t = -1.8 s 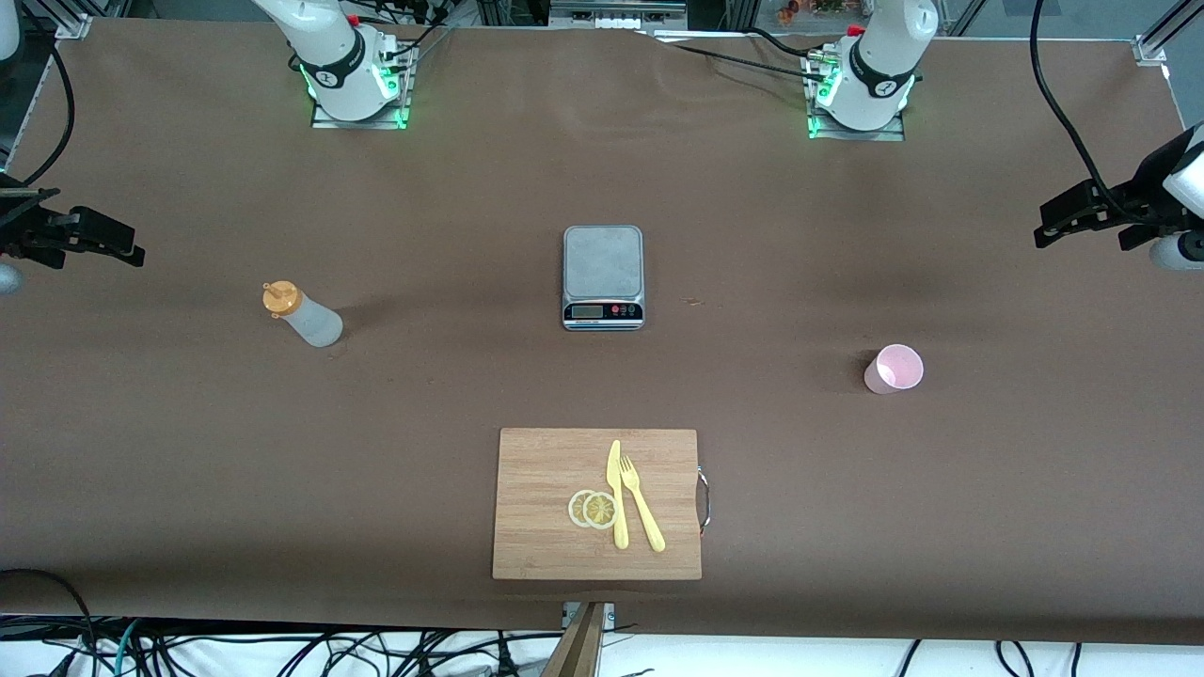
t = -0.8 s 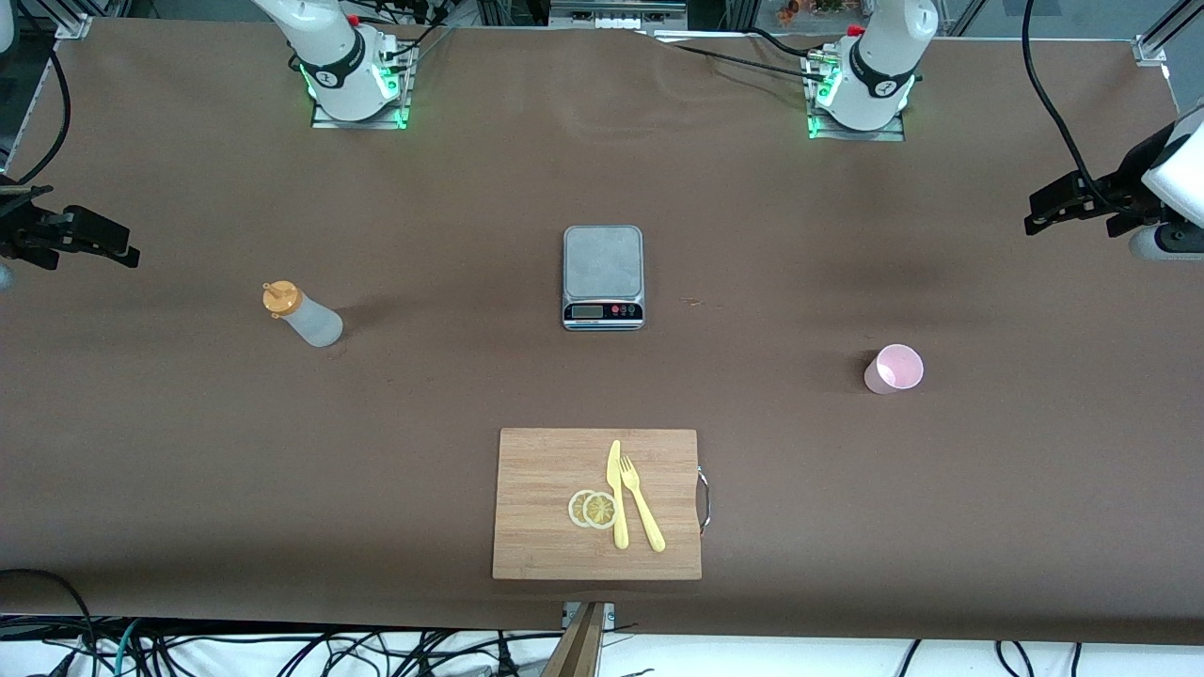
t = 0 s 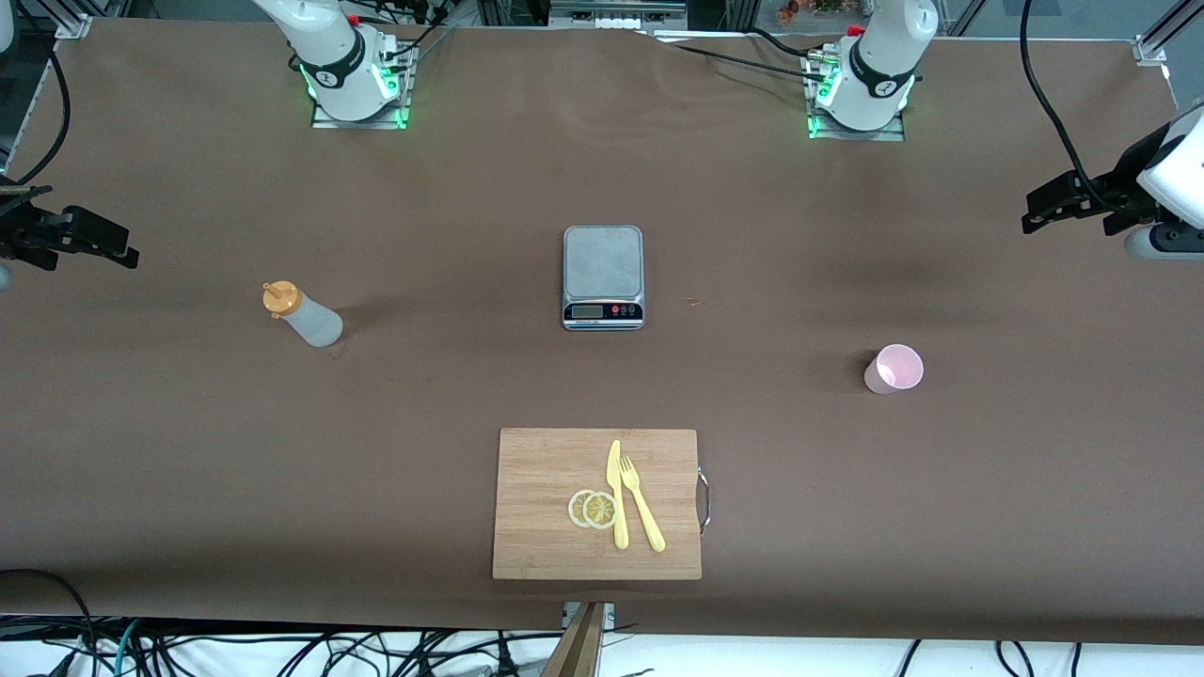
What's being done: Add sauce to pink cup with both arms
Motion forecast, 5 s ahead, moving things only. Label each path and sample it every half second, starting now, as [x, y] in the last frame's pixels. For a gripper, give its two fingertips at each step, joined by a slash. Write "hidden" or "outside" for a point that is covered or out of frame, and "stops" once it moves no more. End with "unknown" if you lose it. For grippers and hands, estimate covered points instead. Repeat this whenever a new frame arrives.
pink cup: [894, 369] [894, 369] [894, 369] [894, 369] [894, 369] [894, 369] [894, 369] [869, 371] [810, 361] [712, 301] [627, 244]
robot's left gripper: [1027, 225]/[1103, 226] [1028, 232]/[1103, 233] [1015, 282]/[1086, 282] [964, 360]/[1025, 361] [912, 352]/[966, 355] [896, 369]/[946, 371] [900, 375]/[928, 376] [909, 377]/[911, 377] [824, 369]/[826, 369] [737, 313]/[739, 313] [644, 244]/[647, 244]

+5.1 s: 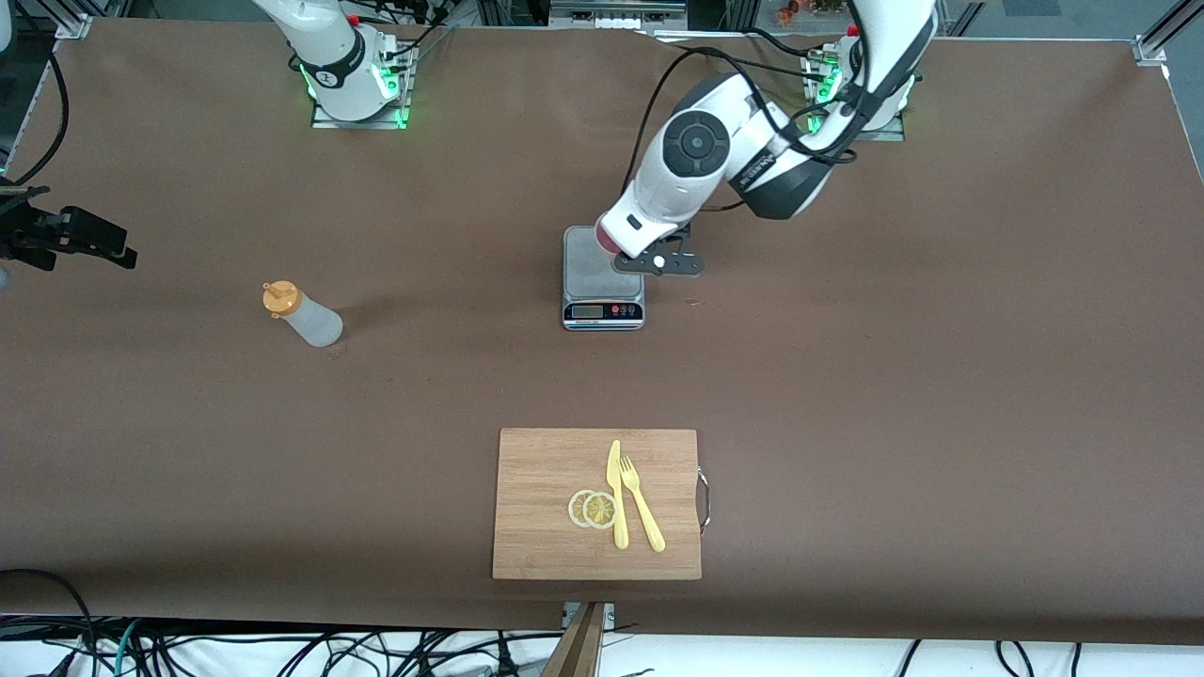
robot's left gripper: [636, 240]/[639, 240] [625, 248]/[627, 249] [616, 252]/[631, 254] [600, 248]/[648, 253] [609, 225]/[662, 230] [672, 230]/[733, 227] [776, 242]/[846, 239] [916, 253]/[990, 257] [998, 247]/[1079, 253] [1022, 244]/[1101, 246] [1014, 236]/[1093, 239]
robot's right gripper: [54, 263]/[129, 261] [54, 264]/[130, 262] [49, 272]/[125, 270] [60, 273]/[137, 266] [91, 296]/[160, 263] [141, 335]/[183, 285] [171, 344]/[191, 287] [203, 326]/[206, 270] [240, 320]/[237, 270] [259, 332]/[258, 283] [276, 343]/[277, 294]

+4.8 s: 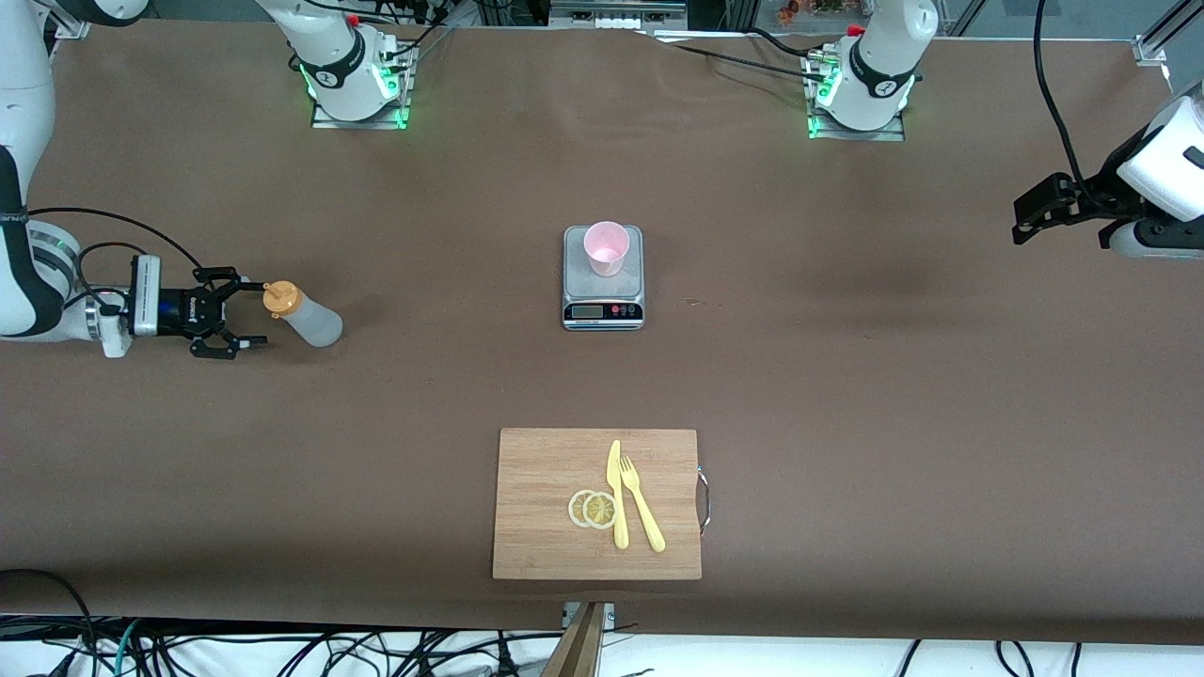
sauce bottle with orange cap: [305, 316] [305, 316] [305, 316] [305, 316] [307, 316] [303, 322] [304, 330] [310, 341] [353, 331] [399, 319] [434, 294]
robot's left gripper: [1018, 237]/[1098, 239] [1010, 236]/[1089, 240] [1008, 237]/[1087, 240] [1008, 236]/[1086, 240] [989, 236]/[1068, 244] [977, 245]/[1054, 256] [978, 257]/[1055, 267] stops
robot's right gripper: [268, 337]/[268, 289] [290, 348]/[290, 300] [305, 350]/[305, 302] [316, 342]/[313, 295] [319, 338]/[316, 295] [323, 327]/[322, 306] [310, 348]/[311, 328] [323, 356]/[325, 334] [361, 343]/[364, 321] [404, 325]/[410, 304] [414, 322]/[422, 300]

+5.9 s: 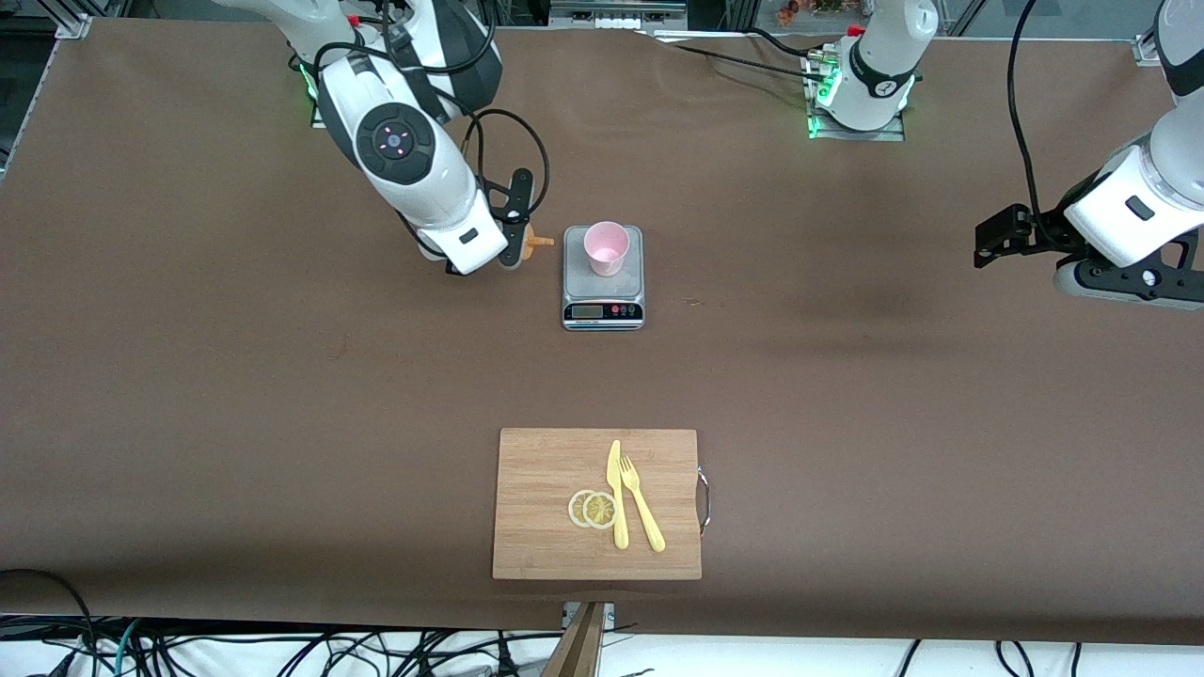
sauce bottle with orange cap: [491, 243] [497, 227] [505, 221] [511, 223] [515, 226] [515, 228] [492, 241] [409, 251] [295, 253] [263, 271] [264, 294]
robot's right gripper: [478, 254]/[482, 231] [495, 236]/[498, 214] [501, 233]/[503, 212] [505, 233]/[507, 213] [505, 235]/[507, 216] [506, 236]/[508, 219] [489, 252]/[492, 233] [411, 261]/[413, 239] [305, 269]/[304, 246] [260, 278]/[257, 258] [282, 301]/[280, 282]

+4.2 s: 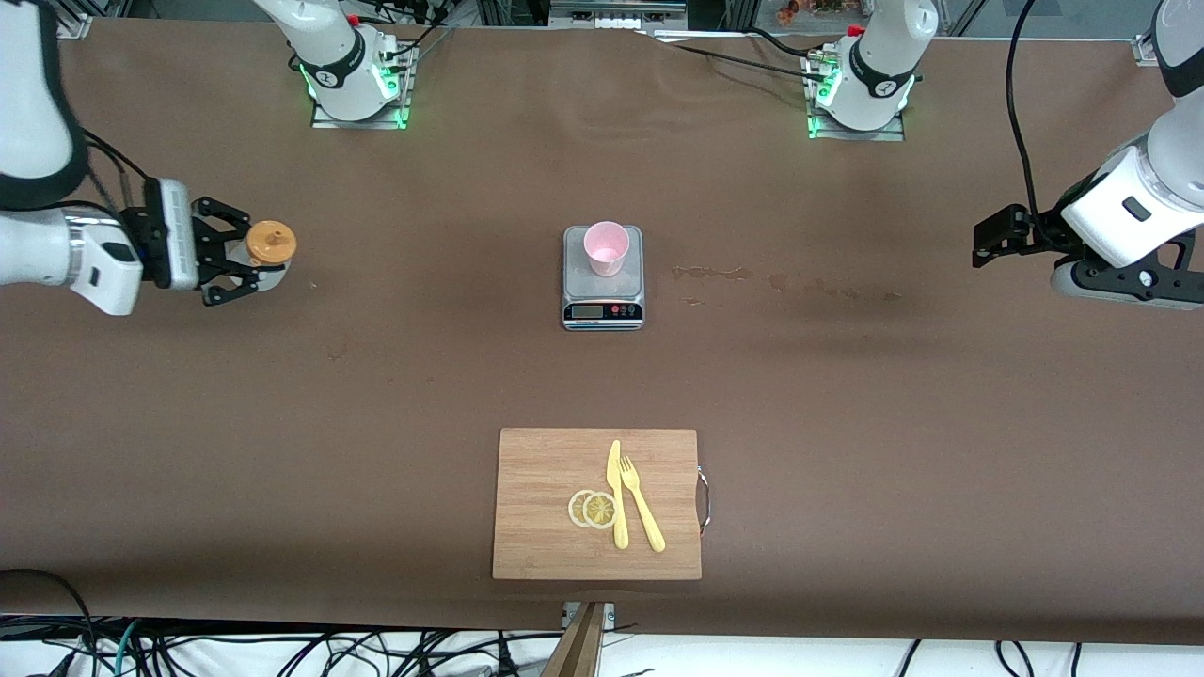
sauce bottle with orange cap: [263, 254] [262, 278] [270, 298] [292, 310] [307, 316] stops
robot's right gripper: [283, 267]/[280, 245] [262, 289]/[259, 269] [285, 304]/[283, 284] [310, 318]/[309, 297] [326, 330]/[325, 305] [317, 344]/[316, 296] [278, 335]/[276, 287] [194, 314]/[193, 260] [117, 302]/[139, 242] [49, 271]/[107, 223] [51, 252]/[127, 229]

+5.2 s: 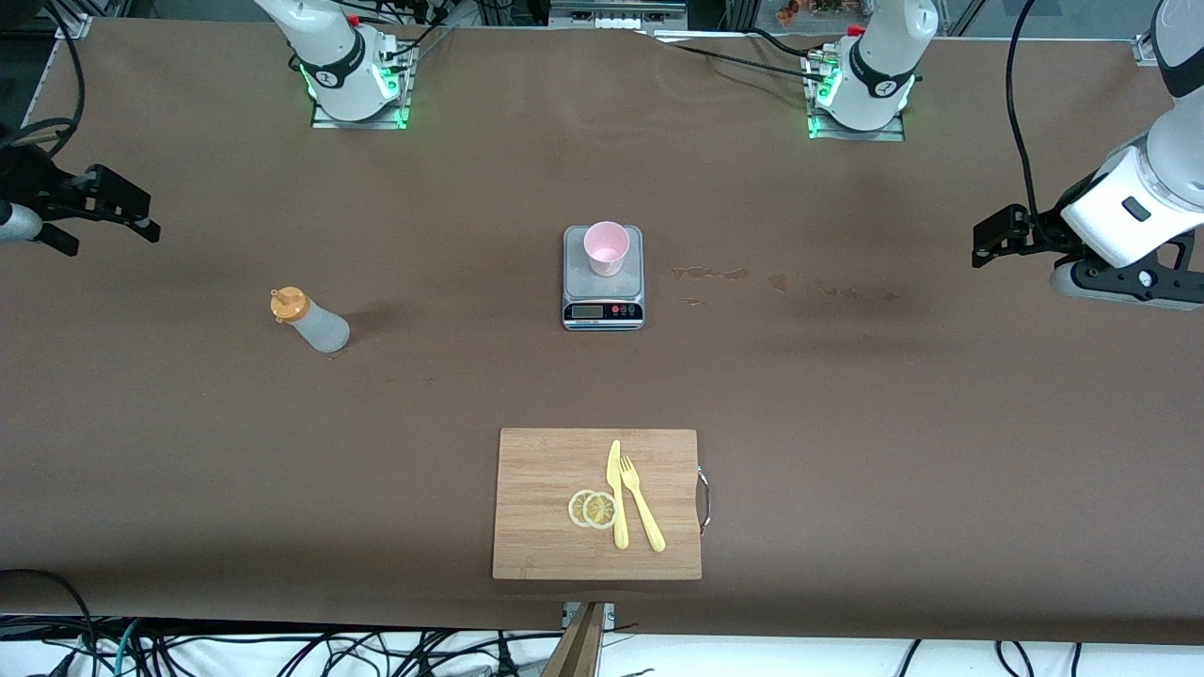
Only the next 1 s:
robot's right gripper: [77, 249]/[153, 236] [95, 226]/[170, 222] [72, 218]/[148, 216]

